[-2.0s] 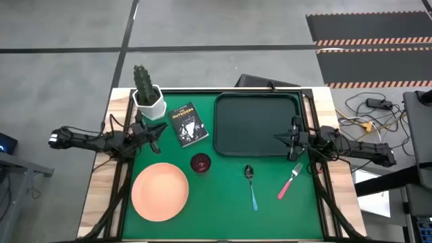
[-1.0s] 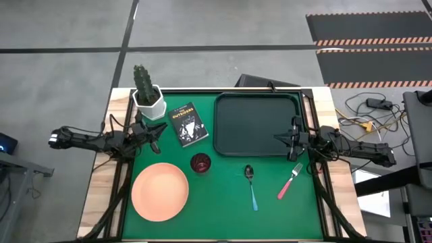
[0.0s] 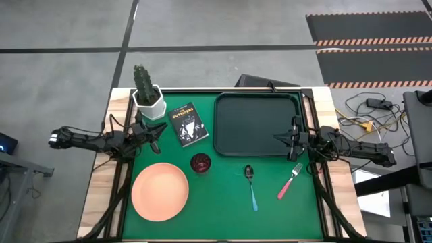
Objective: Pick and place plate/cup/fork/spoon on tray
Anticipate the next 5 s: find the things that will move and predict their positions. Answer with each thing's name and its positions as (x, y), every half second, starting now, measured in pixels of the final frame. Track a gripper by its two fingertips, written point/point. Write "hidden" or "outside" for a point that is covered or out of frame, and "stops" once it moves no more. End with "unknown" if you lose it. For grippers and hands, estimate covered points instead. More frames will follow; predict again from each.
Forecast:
right gripper: (273, 135)/(273, 137) (273, 134)/(273, 136) (276, 128)/(276, 130) (277, 122)/(276, 124) (274, 118)/(273, 120) (264, 119)/(264, 121) (238, 123)/(238, 125) (230, 135)/(230, 137) (240, 164)/(242, 168) (246, 177)/(251, 181) (245, 178)/(255, 181)

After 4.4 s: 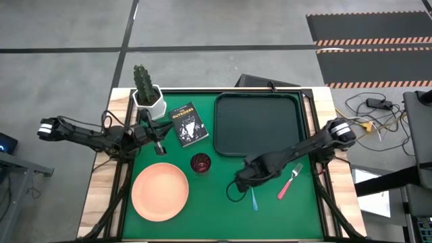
spoon with blue handle: (251, 186) (251, 186) (251, 186) (251, 186) (252, 187) (247, 163) (261, 129) (279, 124) (283, 124) stops
right gripper: (246, 178)/(250, 182) (245, 177)/(254, 180) (246, 181)/(256, 182) (246, 184)/(257, 185) (250, 186)/(254, 185) (246, 161)/(249, 160) (259, 126)/(262, 126) (277, 121)/(280, 121) (281, 121)/(284, 121) (282, 120)/(286, 120) (279, 120)/(288, 120)

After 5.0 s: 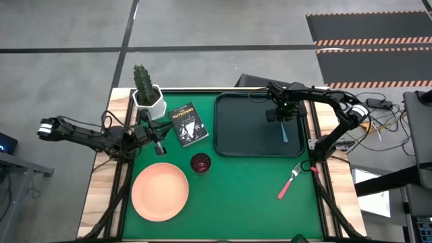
right gripper: (279, 120)/(288, 120) (275, 117)/(286, 117) (273, 116)/(282, 115) (273, 117)/(282, 116) (269, 120)/(278, 120) (263, 143)/(272, 144) (268, 170)/(277, 172) (282, 179)/(291, 182) (283, 179)/(293, 183) (285, 181)/(293, 184) (285, 183)/(288, 184)

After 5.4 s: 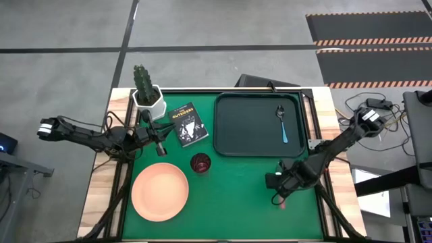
fork with pink handle: (282, 184) (261, 163) (269, 128) (273, 125) stops
right gripper: (281, 186)/(284, 186) (260, 165)/(263, 165) (267, 128)/(271, 128) (271, 125)/(275, 125) (271, 125)/(275, 125) (271, 126)/(275, 126) (267, 126)/(277, 126) (266, 131)/(275, 131) (268, 137)/(277, 137) (265, 140)/(272, 140) (256, 143)/(260, 144)

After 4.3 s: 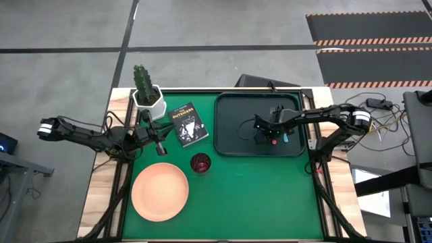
left gripper: (175, 124)/(176, 126) (177, 125)/(178, 127) (178, 127)/(179, 129) (180, 129)/(180, 131) (199, 148)/(199, 151) (205, 164)/(203, 175) (202, 164)/(201, 175) (199, 164)/(199, 176) (198, 164)/(198, 176) (200, 166)/(200, 178) (199, 169)/(198, 182)
right gripper: (269, 139)/(277, 139) (260, 142)/(265, 142) (250, 144)/(253, 146) (240, 146)/(240, 149) (248, 145)/(248, 148) (257, 142)/(257, 144) stops

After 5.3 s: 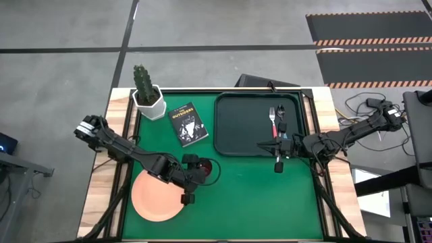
dark red cup: (203, 169) (203, 169) (203, 170) (203, 171) (204, 169) (219, 144) (220, 104) (225, 105) (227, 107) (224, 108) (223, 109)
left gripper: (198, 169)/(197, 182) (198, 165)/(197, 178) (197, 166)/(195, 178) (196, 167)/(194, 178) (198, 168)/(196, 172) (213, 144)/(212, 148) (214, 105)/(214, 108) (220, 108)/(220, 111) (220, 109)/(220, 112) stops

